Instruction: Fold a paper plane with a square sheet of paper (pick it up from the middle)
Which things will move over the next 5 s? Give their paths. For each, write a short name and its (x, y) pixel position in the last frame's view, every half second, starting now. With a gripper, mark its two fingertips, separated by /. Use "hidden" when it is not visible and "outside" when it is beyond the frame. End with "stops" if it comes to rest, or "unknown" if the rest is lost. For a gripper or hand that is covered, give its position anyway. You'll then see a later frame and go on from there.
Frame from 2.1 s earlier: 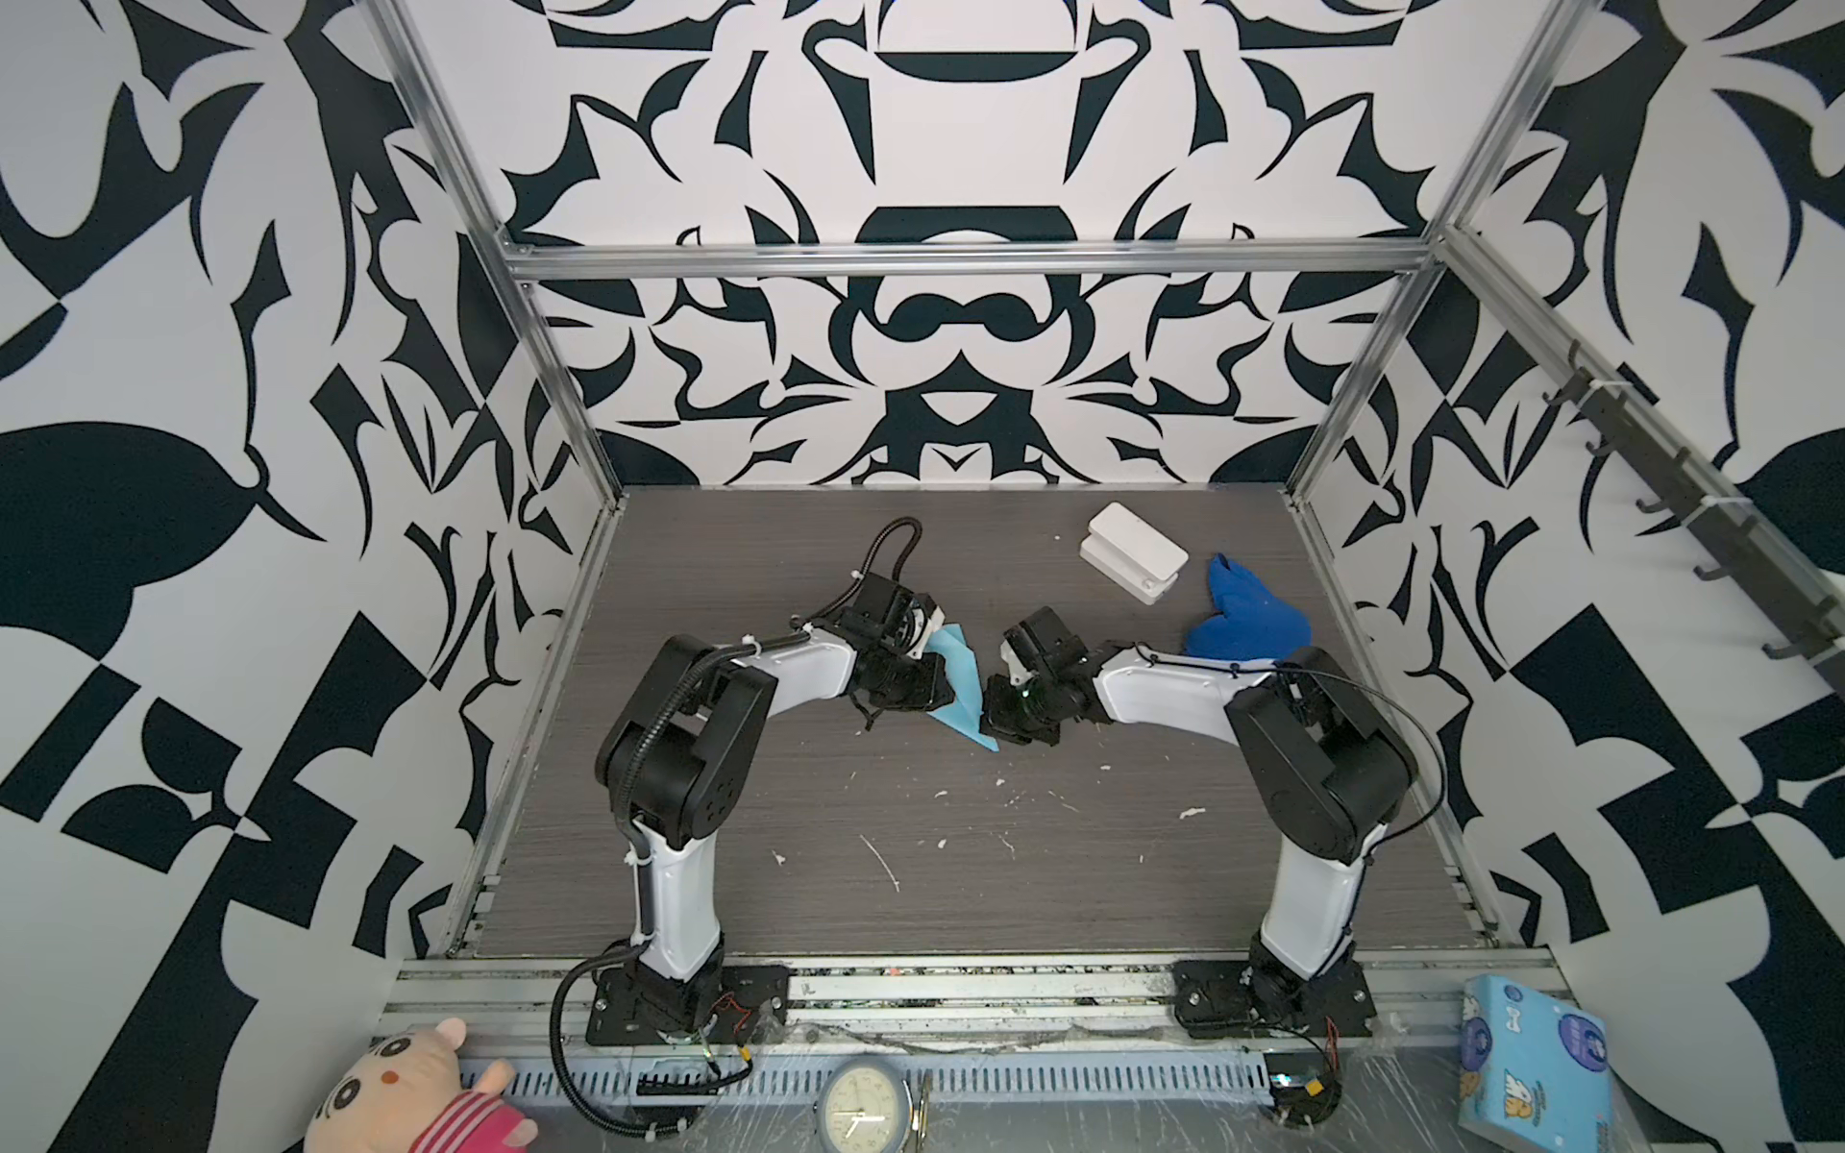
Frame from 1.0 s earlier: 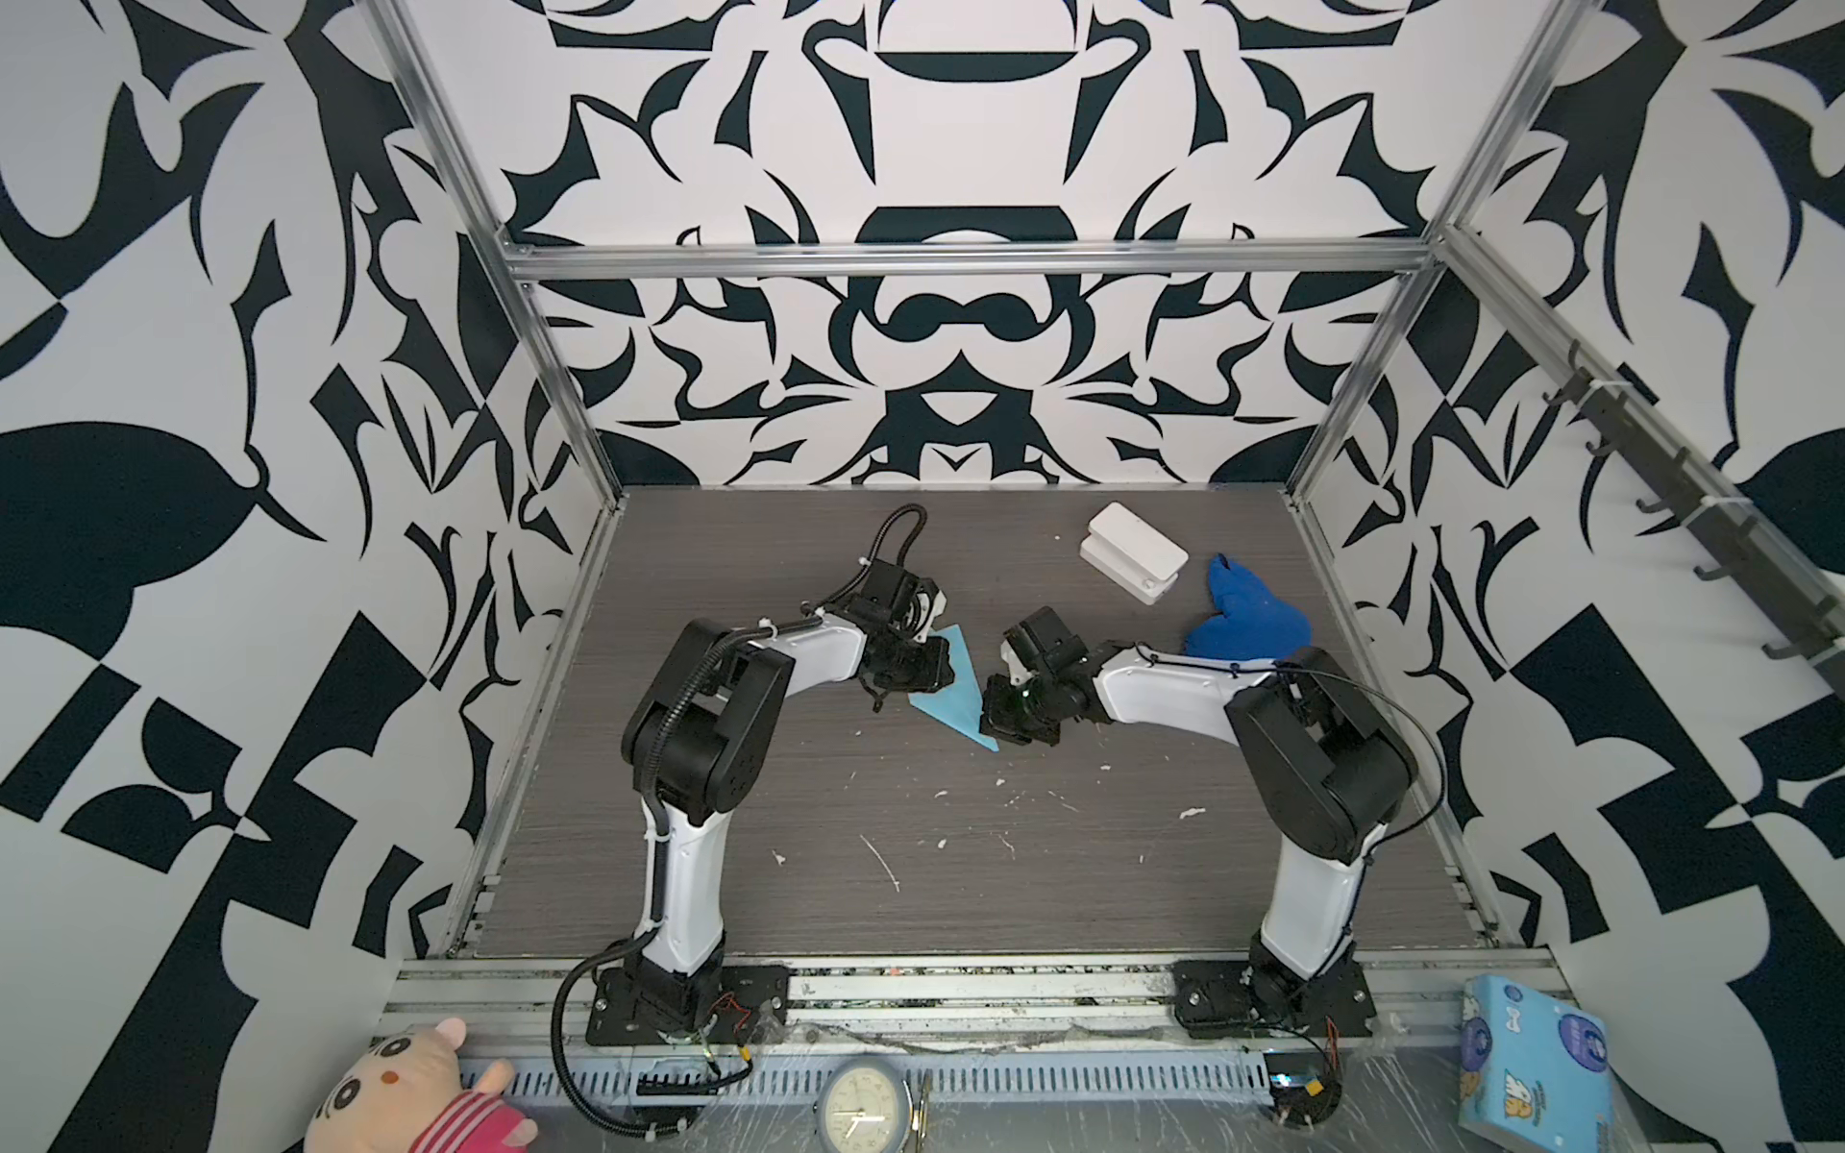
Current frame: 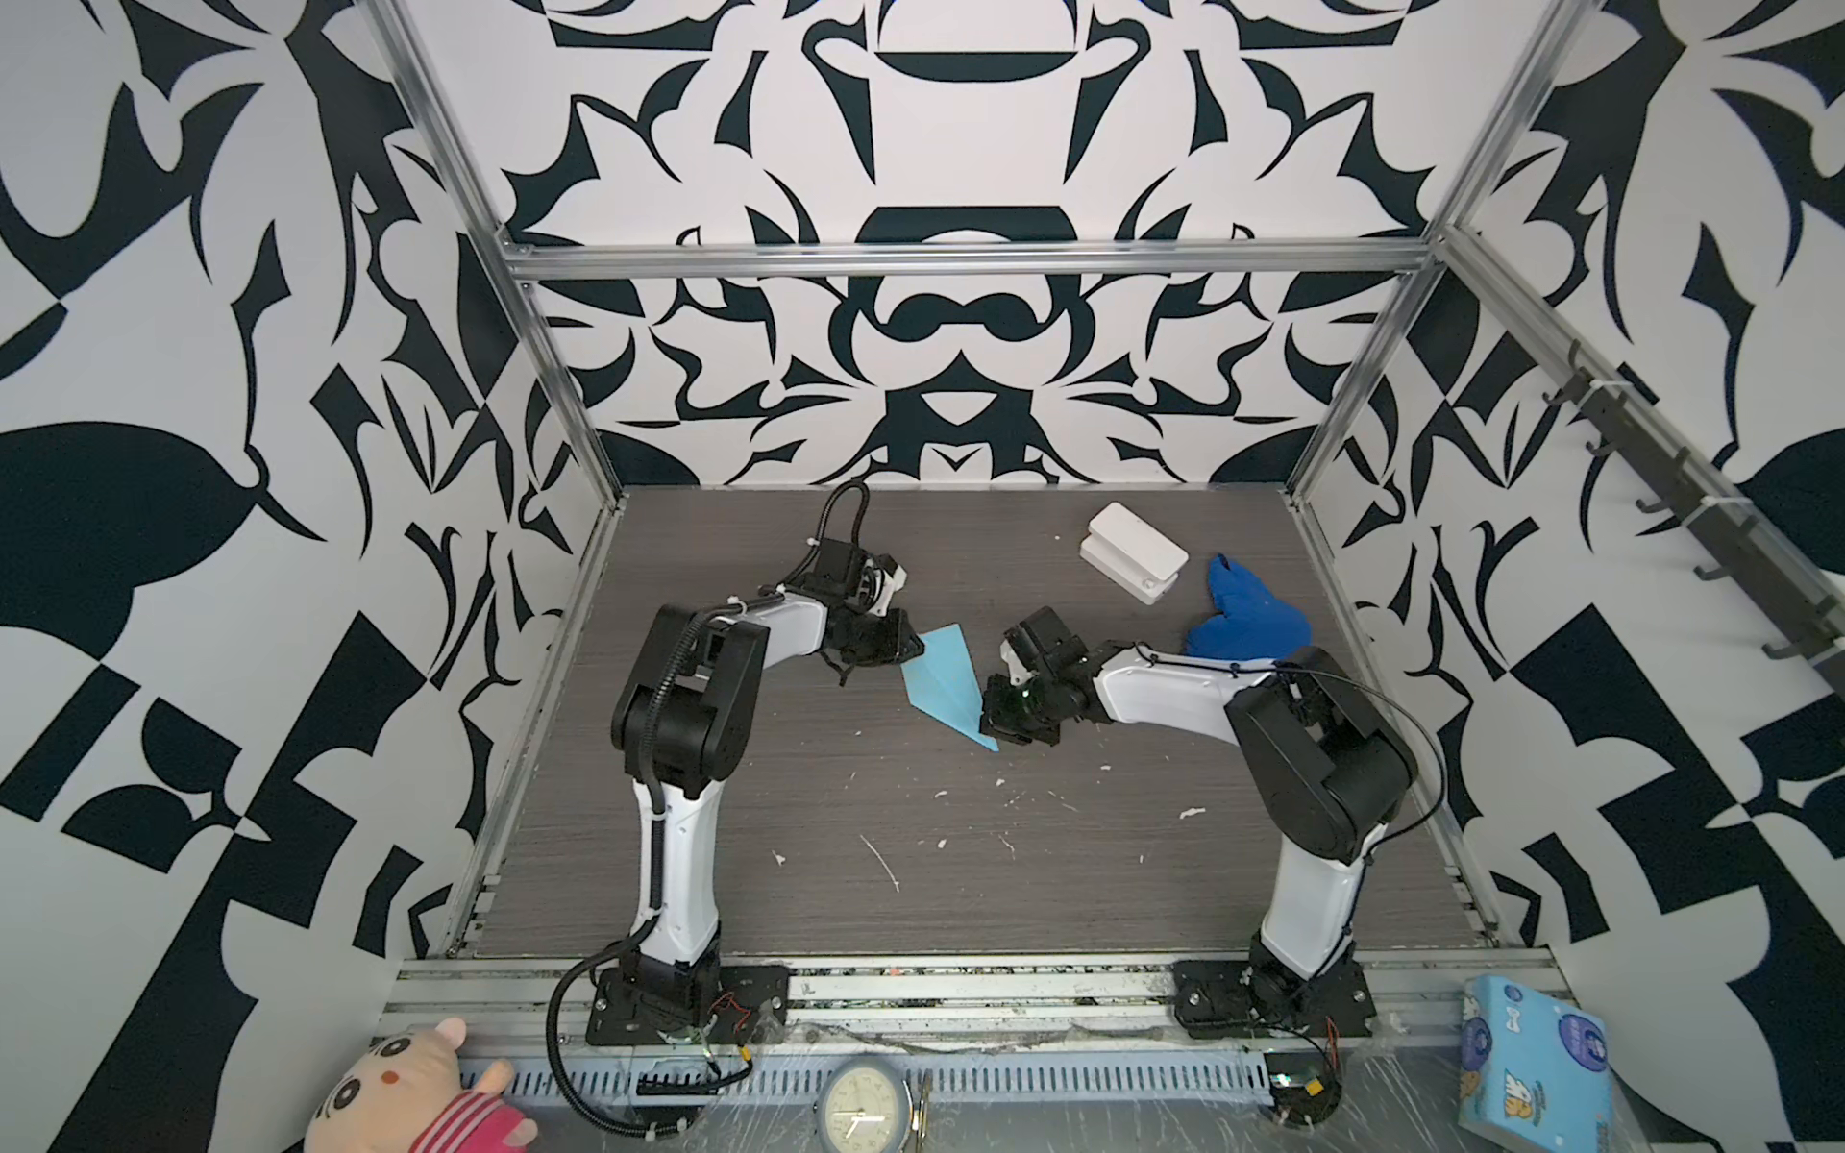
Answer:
robot's left gripper: (914, 651)/(922, 649) (888, 643)/(900, 639) (963, 700)/(969, 700) (968, 710)/(973, 710) (968, 704)/(971, 704) (952, 680)/(955, 680) (933, 654)/(938, 656) (924, 639)/(929, 641) (888, 615)/(895, 616) (863, 615)/(900, 606) (887, 659)/(926, 631)
robot's right gripper: (982, 731)/(982, 731) (982, 731)/(982, 731) (982, 731)/(982, 731) (982, 731)/(982, 731) (982, 732)/(982, 732) (982, 732)/(982, 732) (982, 732)/(982, 732) (982, 732)/(982, 732) (982, 732)/(982, 732) (971, 717)/(973, 717) (979, 657)/(1000, 657)

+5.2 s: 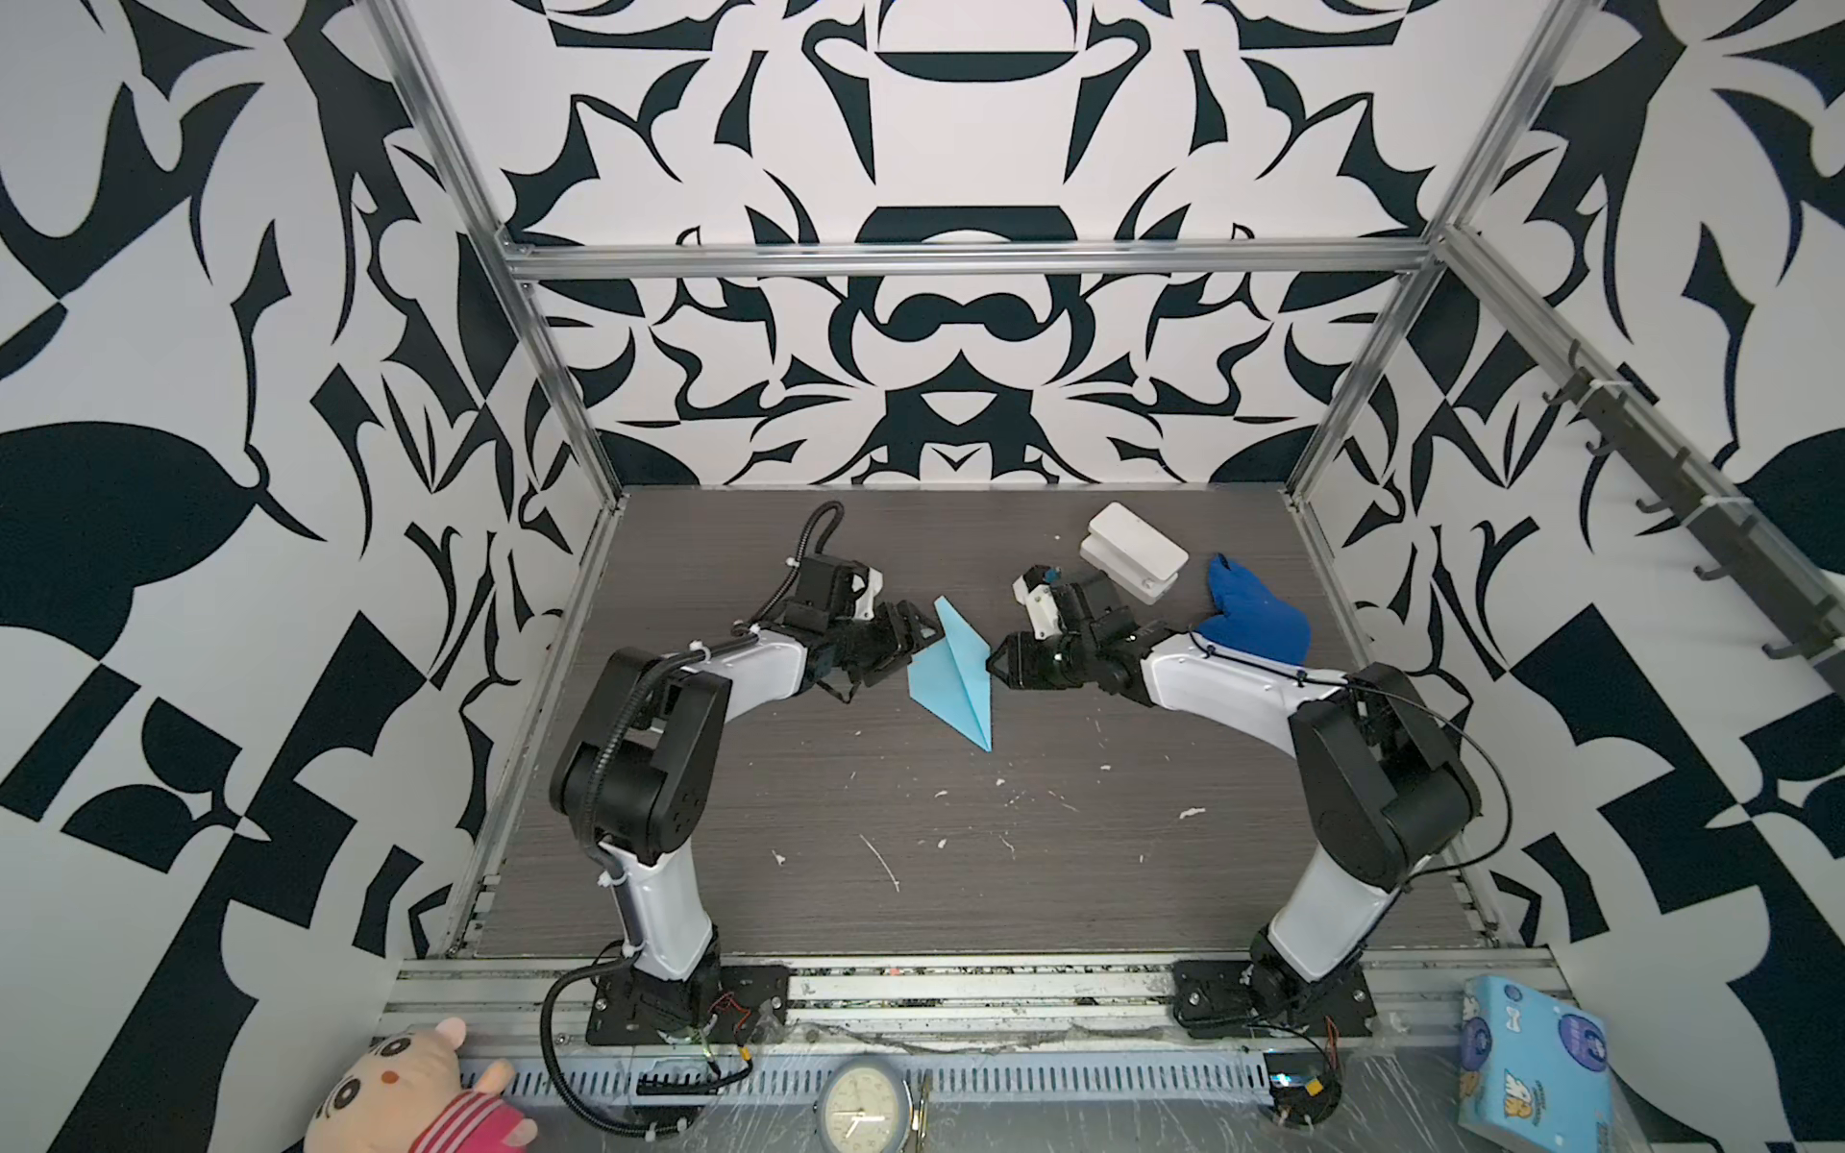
light blue paper sheet: (954, 675) (954, 675) (940, 675) (854, 630) (846, 635) (884, 667) (907, 687) (922, 700) (925, 704) (928, 708) (963, 692)
robot's left gripper: (914, 658)/(945, 634) (960, 661)/(972, 652) (950, 655)/(953, 654) (849, 628)/(852, 629) (883, 659)/(887, 663) (915, 673)/(938, 684) (922, 626)/(977, 621) (851, 685)/(904, 687) (886, 708)/(926, 721) (903, 701)/(921, 707) (946, 688)/(952, 688)
robot's right gripper: (986, 666)/(1006, 666) (998, 670)/(1018, 672) (1007, 651)/(1026, 654) (1025, 655)/(1043, 658) (1032, 654)/(1048, 658) (1046, 665)/(1063, 671) (1004, 678)/(1031, 683) (955, 697)/(984, 699) (964, 687)/(992, 690) (971, 679)/(997, 683) (999, 687)/(1025, 695)

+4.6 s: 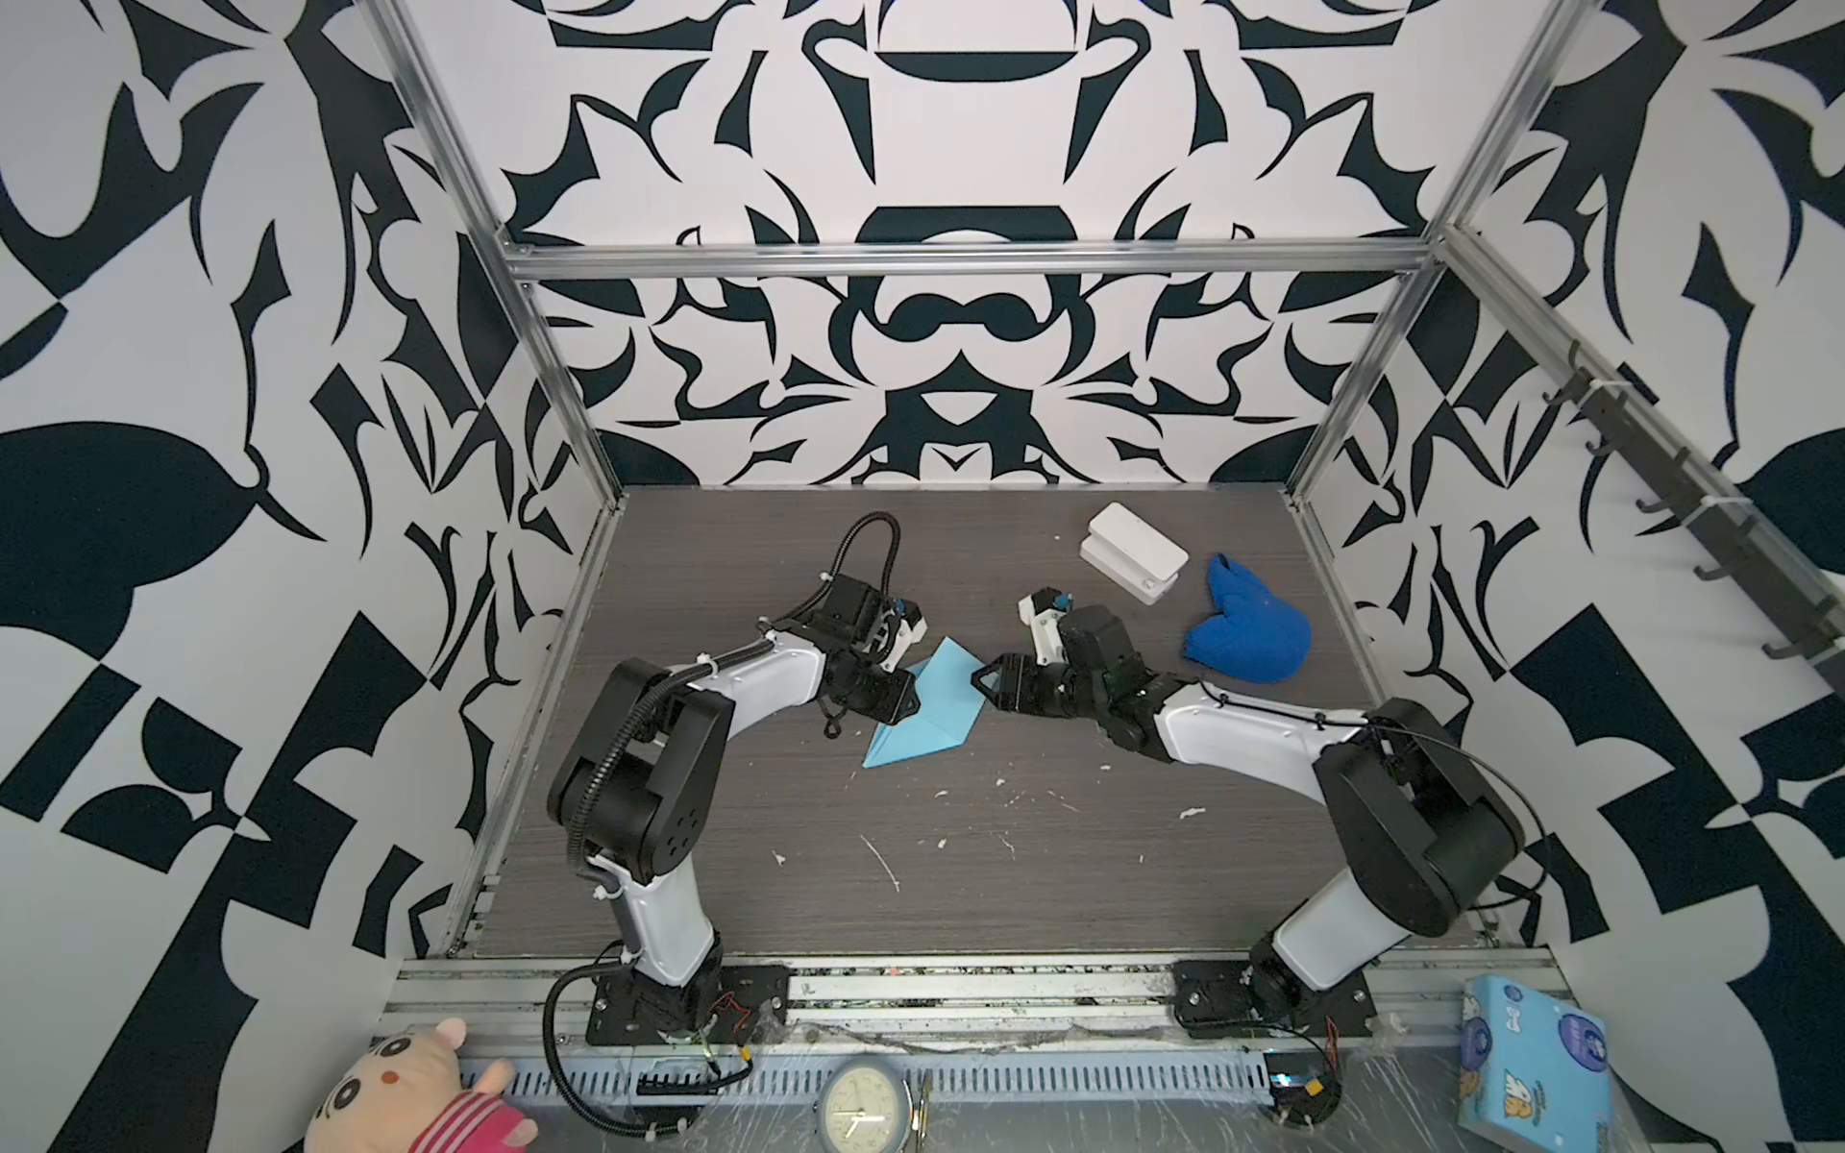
light blue paper sheet: (928, 709) (969, 686) (988, 643) (992, 591) (992, 593) (997, 623) (1006, 657) (1016, 665) (1028, 664) (1037, 666) (1048, 672)
robot's left gripper: (908, 705)/(920, 709) (955, 681)/(959, 681) (966, 642)/(968, 641) (970, 590)/(972, 588) (965, 596)/(967, 594) (940, 614)/(957, 594) (899, 666)/(939, 654) (963, 694)/(1006, 725) (992, 706)/(1015, 740) (999, 710)/(1012, 731) (1002, 712)/(1009, 724)
robot's right gripper: (974, 678)/(999, 682) (999, 687)/(1024, 695) (1005, 672)/(1023, 690) (998, 608)/(1005, 630) (998, 607)/(999, 612) (1000, 625)/(1000, 625) (1007, 665)/(1007, 665) (1032, 692)/(1032, 692) stops

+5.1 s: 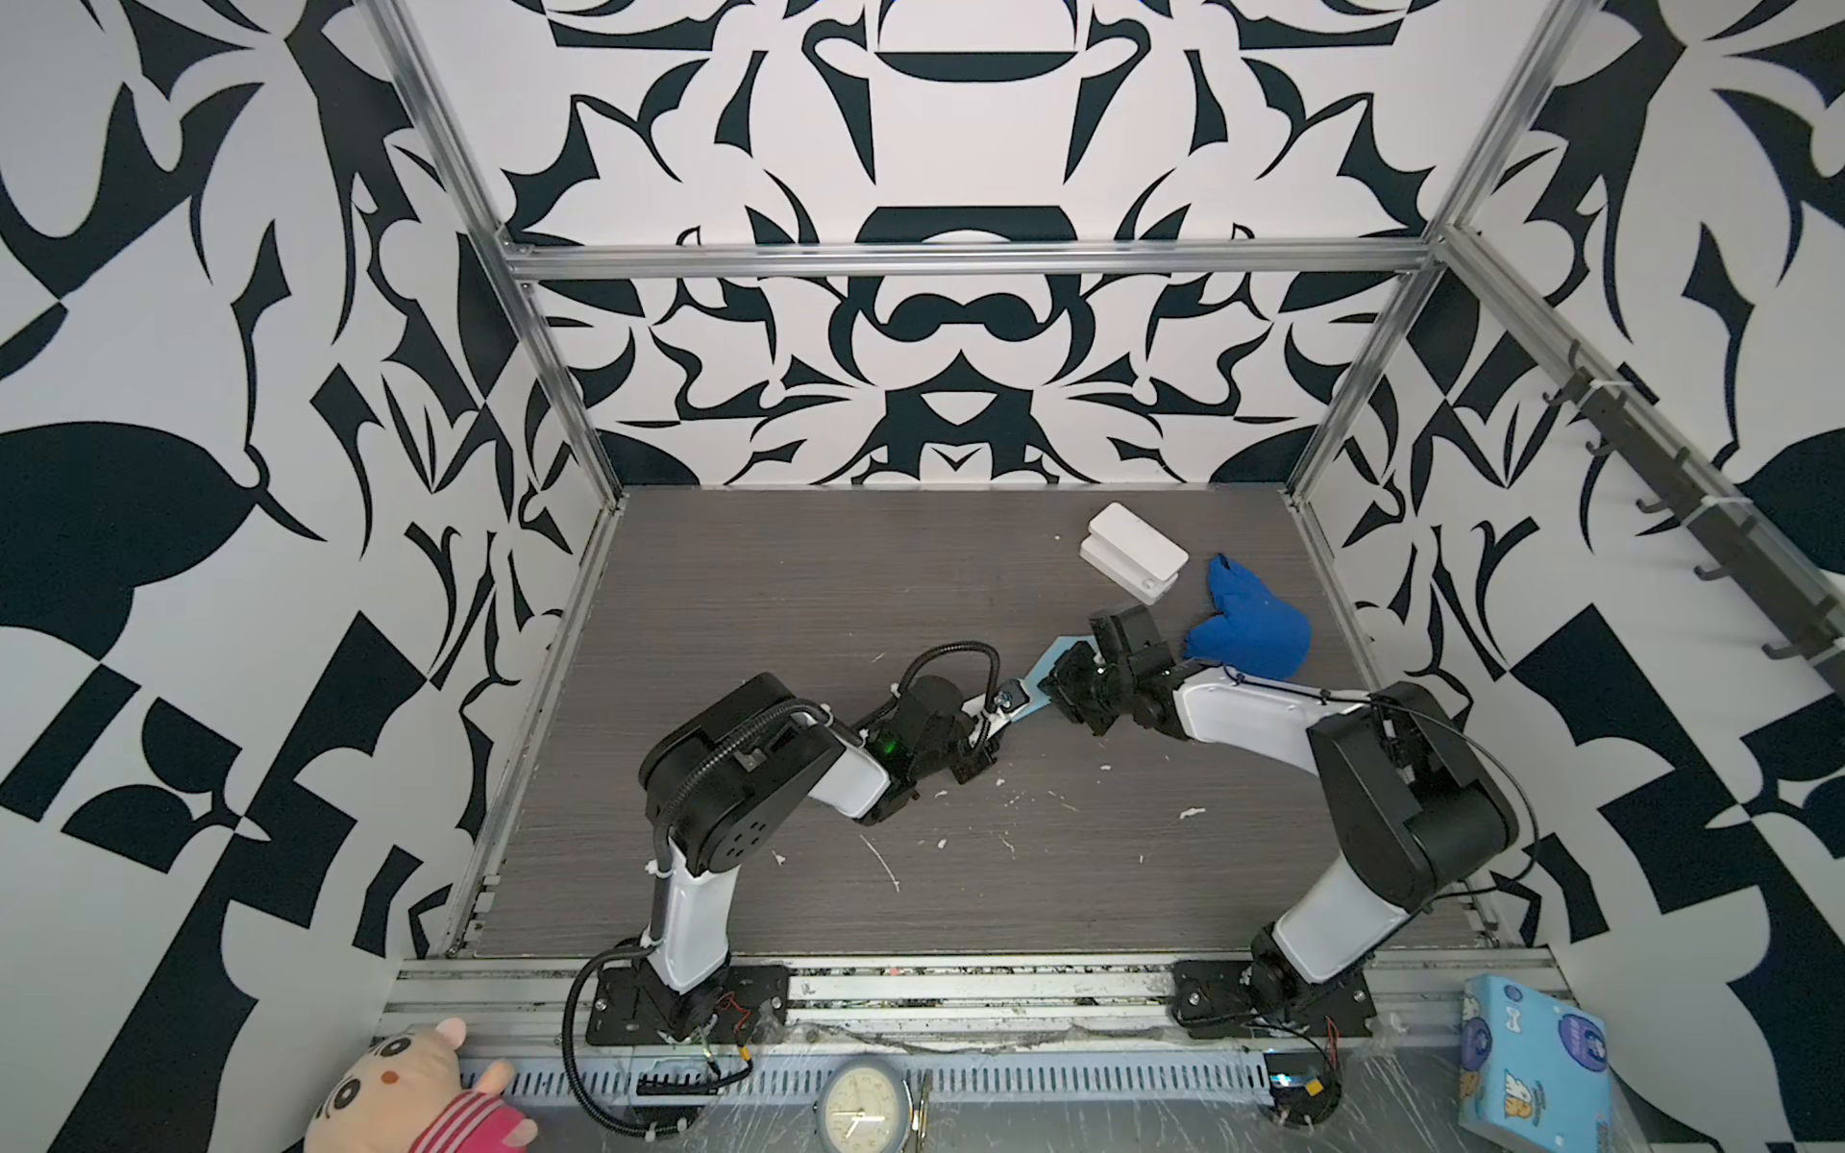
robot's left gripper: (1002, 712)/(1009, 724) (1006, 717)/(1018, 738) (1013, 725)/(1017, 731) stops
robot's right gripper: (1040, 685)/(1045, 692) (1042, 697)/(1042, 697) (1041, 697)/(1042, 699) (1039, 670)/(1069, 705) (1075, 640)/(1115, 674) (1075, 661)/(1117, 682) (1081, 697)/(1103, 706) (1066, 706)/(1088, 713) (1055, 717)/(1080, 721) (1048, 716)/(1074, 717) (1037, 704)/(1065, 703)

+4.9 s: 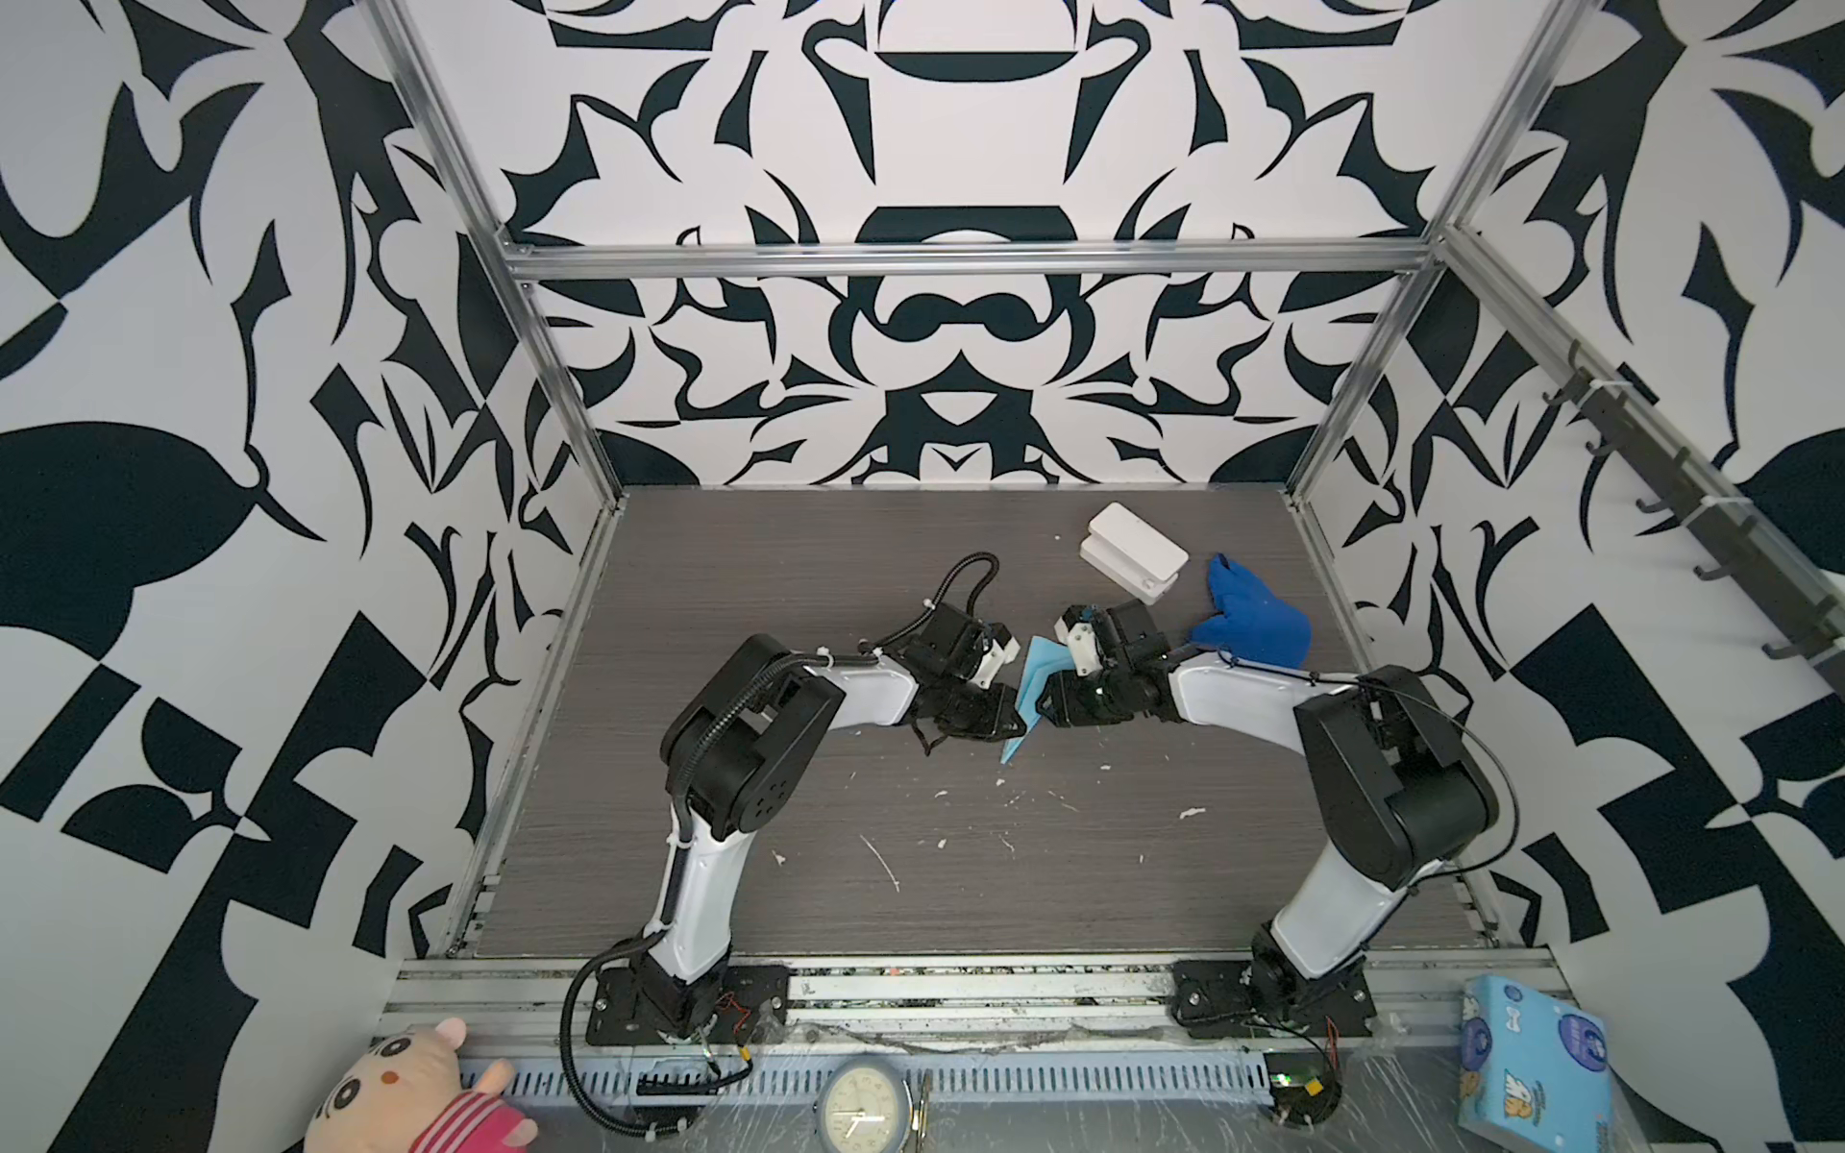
robot's left gripper: (1022, 731)/(1022, 731) (1020, 730)/(1024, 730) (1019, 730)/(1024, 730) (1019, 730)/(1024, 730) (1018, 730)/(1025, 730) (1015, 726)/(1025, 725) (979, 721)/(995, 717) (1020, 699)/(1025, 697) (1020, 725)/(1024, 724) stops

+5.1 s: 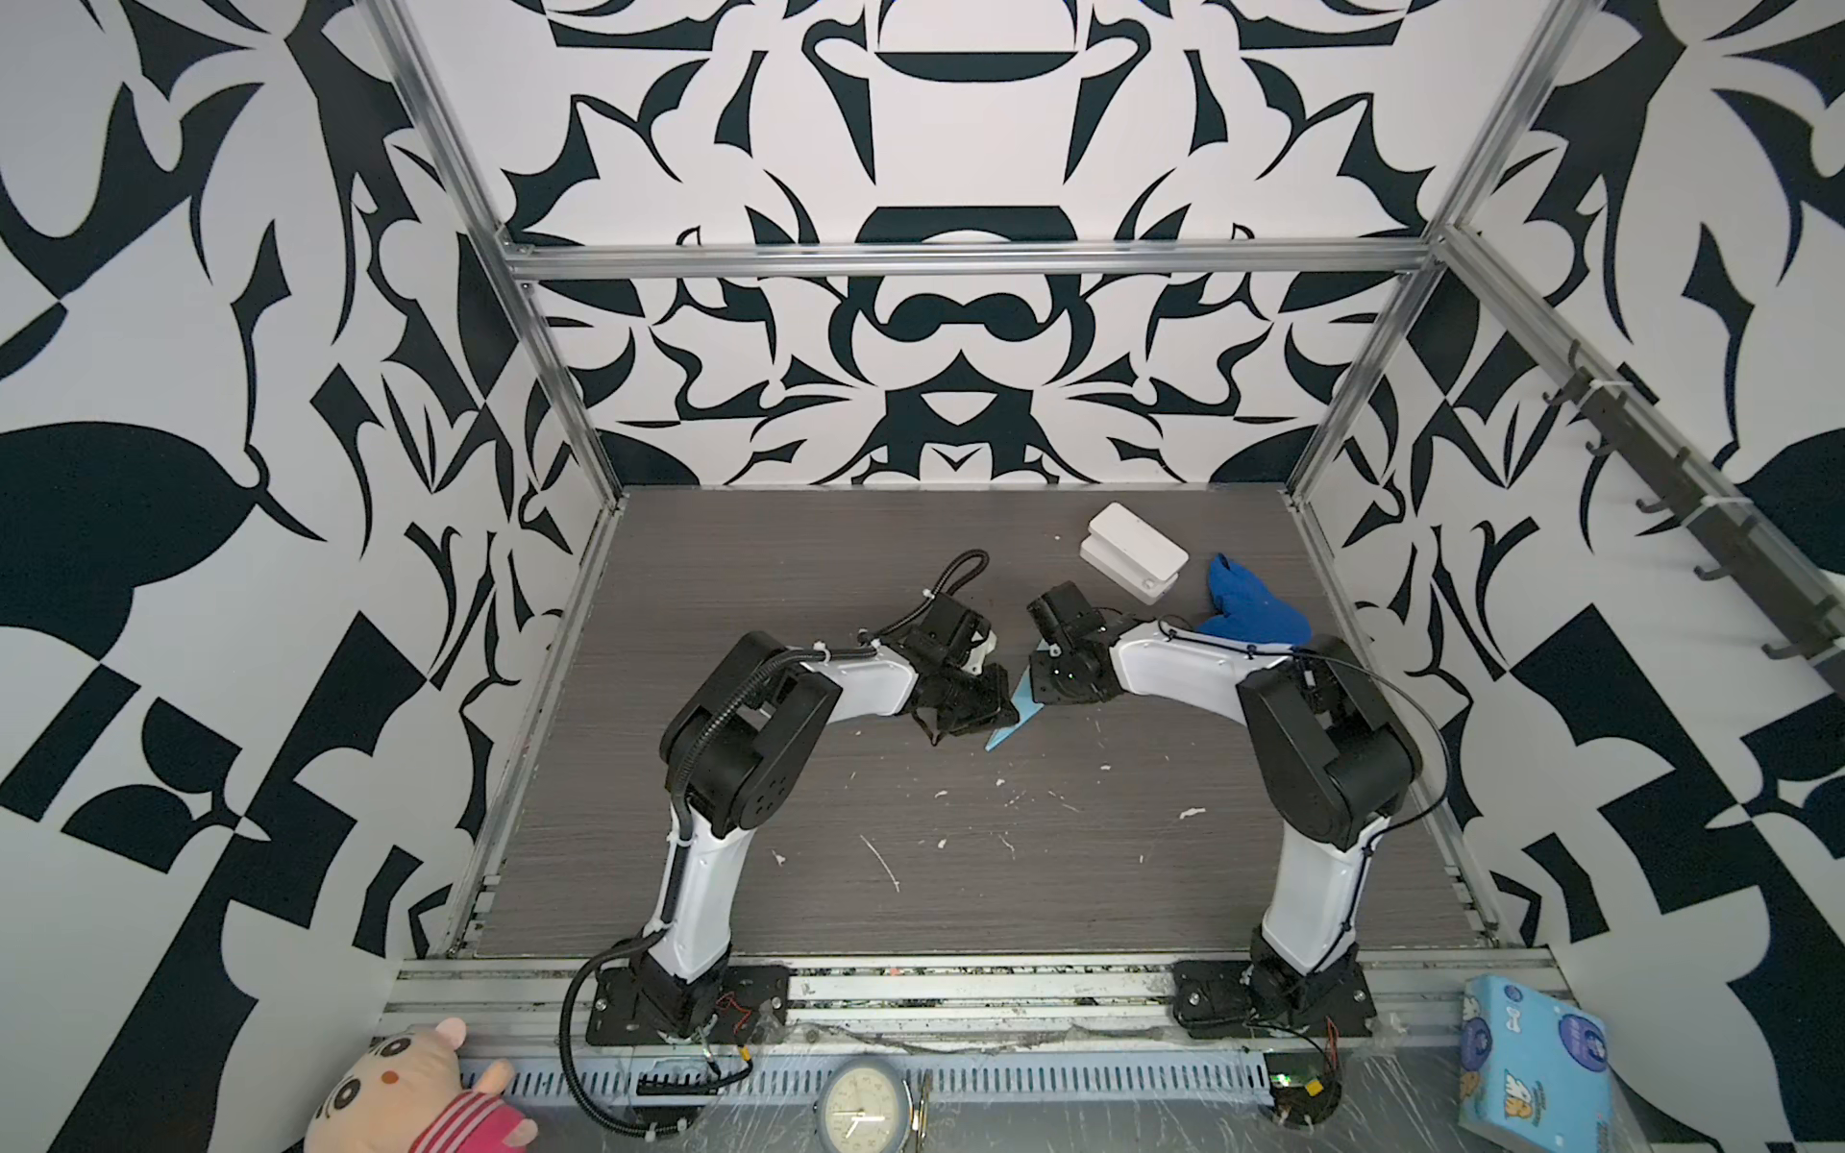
robot's right gripper: (1052, 690)/(1068, 689) (1052, 689)/(1067, 689) (1055, 680)/(1083, 680) (1032, 711)/(1032, 711) (1029, 710)/(1029, 710) (1049, 709)/(1049, 709) (1037, 684)/(1037, 684) (1031, 692)/(1031, 692) (1042, 695)/(1042, 695) (1058, 694)/(1058, 694) (1076, 667)/(1076, 667)

